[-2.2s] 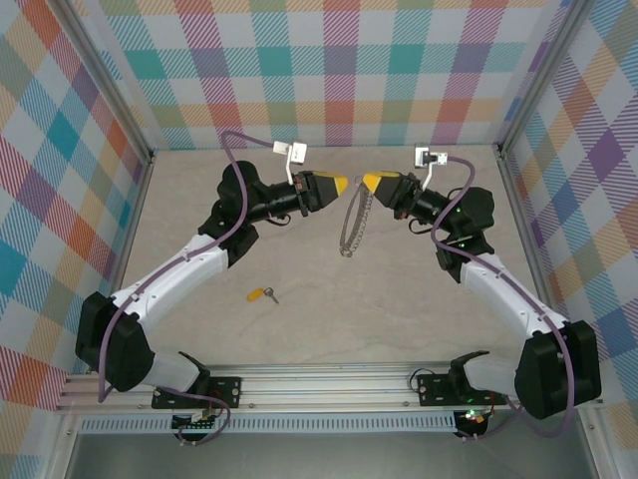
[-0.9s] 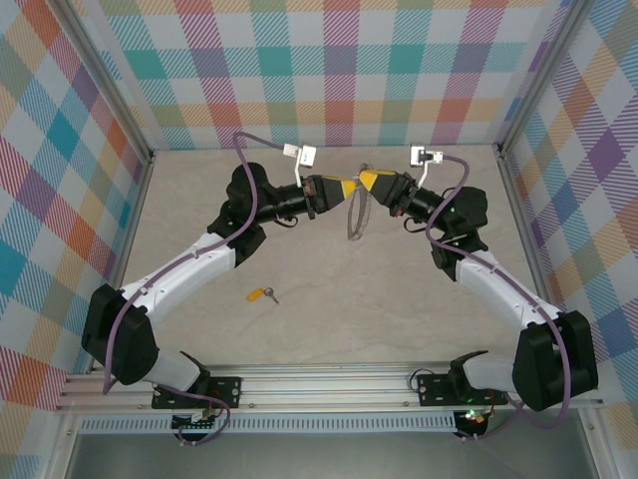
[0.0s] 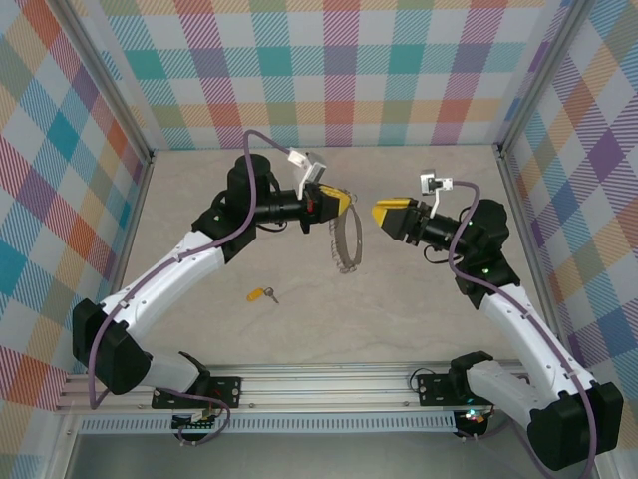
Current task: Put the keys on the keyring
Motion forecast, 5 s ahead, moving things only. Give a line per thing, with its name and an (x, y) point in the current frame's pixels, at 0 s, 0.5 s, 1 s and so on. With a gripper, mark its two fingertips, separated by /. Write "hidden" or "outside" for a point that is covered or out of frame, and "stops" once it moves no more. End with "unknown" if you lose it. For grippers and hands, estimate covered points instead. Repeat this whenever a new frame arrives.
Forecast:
large metal keyring: (346, 231) (346, 225) (348, 230) (340, 223) (308, 202) (289, 192) (274, 186) (259, 179) stops
robot's left gripper: (349, 201)/(349, 201) (345, 207)/(345, 207) (345, 213)/(345, 213) (337, 196)/(337, 196) (302, 172)/(302, 172) (272, 167)/(273, 167) (250, 154)/(250, 154) stops
robot's right gripper: (374, 209)/(377, 204) (367, 217)/(369, 211) (361, 212)/(363, 206) (367, 222)/(370, 217) (332, 280)/(342, 280) (295, 282)/(305, 279) (267, 287)/(275, 282) (264, 293)/(272, 287) stops

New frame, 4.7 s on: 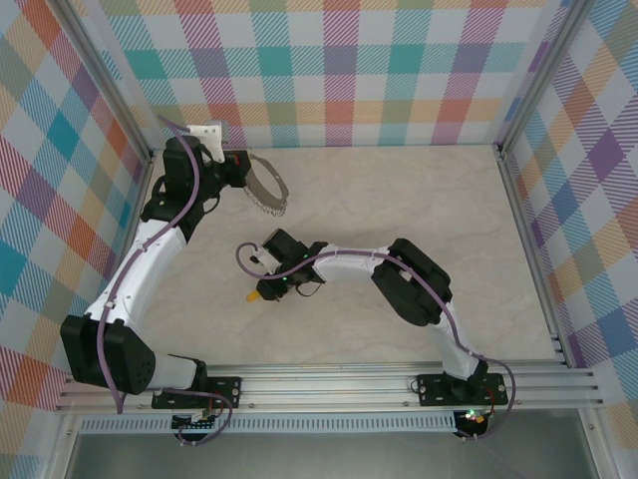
large metal keyring: (264, 184) (259, 179) (261, 180) (266, 182) (263, 180) (267, 185) (303, 210) (311, 222) (319, 232) (337, 245) (338, 243)
key with yellow tag: (262, 295) (262, 295) (262, 295) (262, 295) (269, 294) (315, 272) (343, 251) (355, 234) (348, 231) (341, 227) (340, 224)
robot's left gripper: (245, 153)/(245, 153) (245, 153)/(246, 153) (246, 153)/(246, 153) (246, 153)/(246, 153) (247, 154)/(247, 154) (260, 163)/(260, 163) (288, 190)/(289, 190) (304, 203)/(305, 203) (320, 214)/(321, 214) (329, 215)/(329, 215) (333, 220)/(333, 221)
robot's right gripper: (262, 292)/(269, 286) (261, 290)/(267, 284) (260, 290)/(266, 284) (262, 290)/(265, 287) (275, 287)/(275, 287) (316, 261)/(316, 261) (345, 241)/(345, 241) (358, 224)/(358, 224) (352, 221)/(352, 221) (346, 216)/(346, 216) (341, 214)/(342, 214)

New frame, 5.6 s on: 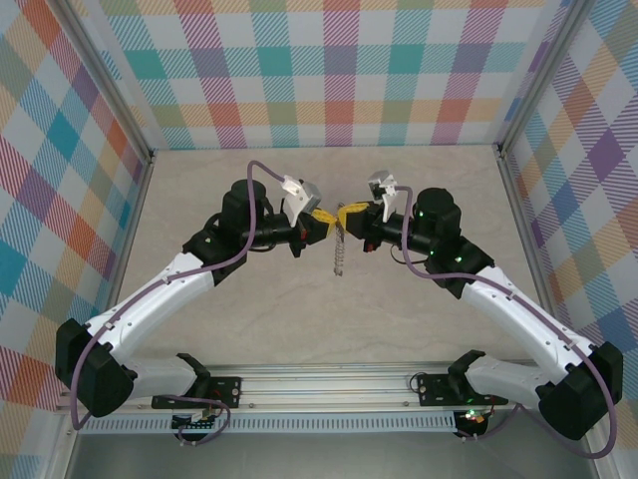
large metal keyring: (339, 239) (333, 242) (337, 244) (339, 229) (342, 229) (346, 229) (349, 223) (349, 224) (351, 227) (353, 225) (352, 221)
key with yellow tag: (340, 222) (342, 224) (342, 221) (347, 220) (350, 218) (356, 213) (355, 212) (356, 207) (358, 203) stops
robot's left gripper: (335, 222)/(335, 222) (334, 221)/(335, 221) (334, 215)/(334, 215) (336, 208)/(336, 208) (340, 206)/(340, 206) (344, 201)/(344, 201) (346, 198)/(346, 198) (346, 194)/(346, 195) (348, 190)/(348, 190) (352, 187)/(352, 187) (352, 185)/(353, 185)
robot's right gripper: (340, 212)/(340, 211) (348, 212)/(348, 212) (346, 214)/(346, 214) (356, 214)/(363, 209) (361, 200)/(367, 196) (359, 188)/(360, 187) (355, 207)/(356, 206) (373, 199)/(377, 196) (364, 187)/(367, 182) stops

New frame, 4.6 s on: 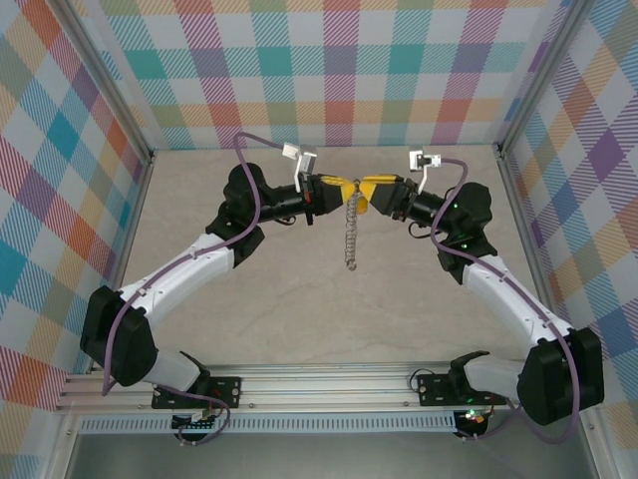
robot's left gripper: (352, 186)/(352, 186) (353, 185)/(353, 186) (353, 186)/(353, 186) (353, 184)/(353, 184) (329, 164)/(335, 171) (338, 171)/(342, 178) (342, 187)/(343, 190) (343, 188)/(345, 192) (345, 191)/(347, 194) (348, 191)/(349, 192) (351, 191)/(351, 192)
robot's right gripper: (361, 185)/(363, 181) (362, 187)/(362, 185) (360, 189)/(360, 187) (359, 187)/(359, 187) (359, 194)/(359, 194) (352, 197)/(352, 197) stops

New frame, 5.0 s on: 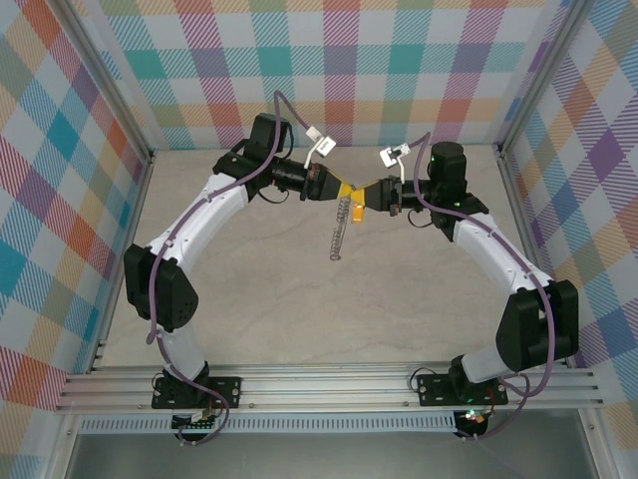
large metal keyring: (342, 223) (341, 224) (347, 220) (354, 212) (356, 210) (350, 212) (344, 209) (346, 208) (347, 210) (341, 208) (345, 213)
key with yellow tag: (357, 212) (357, 213) (358, 204) (356, 196) (355, 193) (355, 197) (355, 200) (354, 202) (348, 205) (344, 206) (350, 204)
robot's left gripper: (351, 191)/(351, 192) (351, 194)/(351, 194) (352, 192)/(352, 192) (346, 177)/(346, 177) (348, 174)/(348, 174) (351, 178)/(351, 178) (352, 179)/(352, 179) (352, 177)/(352, 177) (350, 174)/(350, 174) (351, 178)/(351, 178) (354, 180)/(354, 180)
robot's right gripper: (351, 196)/(351, 196) (351, 197)/(351, 197) (367, 200)/(369, 198) (372, 199)/(375, 196) (362, 195)/(366, 190) (354, 193)/(356, 189) (357, 196)/(359, 190) (357, 197)/(357, 197) (353, 199)/(353, 199) (342, 201)/(342, 201) (350, 214)/(353, 209)

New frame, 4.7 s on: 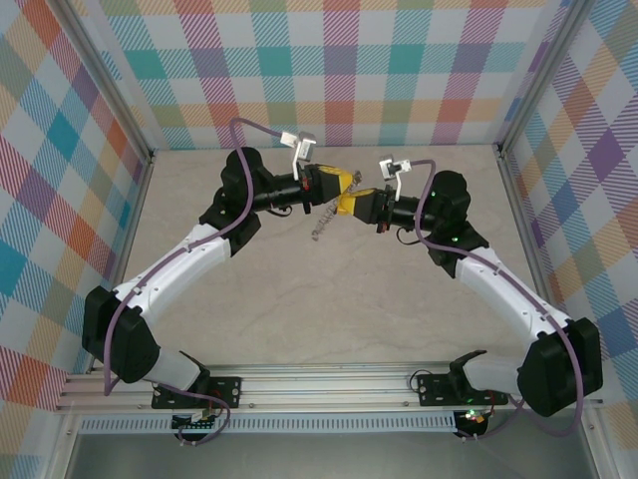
large metal keyring: (337, 206) (350, 219) (351, 214) (351, 215) (356, 210) (355, 210) (355, 214) (351, 214) (349, 213) (350, 216) (353, 209)
key with yellow tag: (342, 206) (355, 204) (356, 197) (356, 196) (361, 196) (360, 199) (360, 199) (358, 200) (357, 200) (357, 199) (359, 194)
robot's left gripper: (352, 178)/(352, 178) (354, 178)/(354, 179) (353, 174)/(354, 174) (353, 173)/(353, 173) (355, 174)/(355, 174) (355, 173)/(355, 174) (341, 165)/(348, 176) (346, 175)/(349, 182) (350, 182)/(351, 186) stops
robot's right gripper: (342, 201)/(342, 201) (365, 216)/(369, 210) (365, 187)/(369, 183) (363, 179)/(366, 174) (360, 176)/(361, 174) (360, 177)/(360, 177) (362, 180)/(362, 180) (358, 182)/(358, 181) (356, 182)/(356, 182) (356, 181)/(356, 181) (370, 187)/(373, 182)

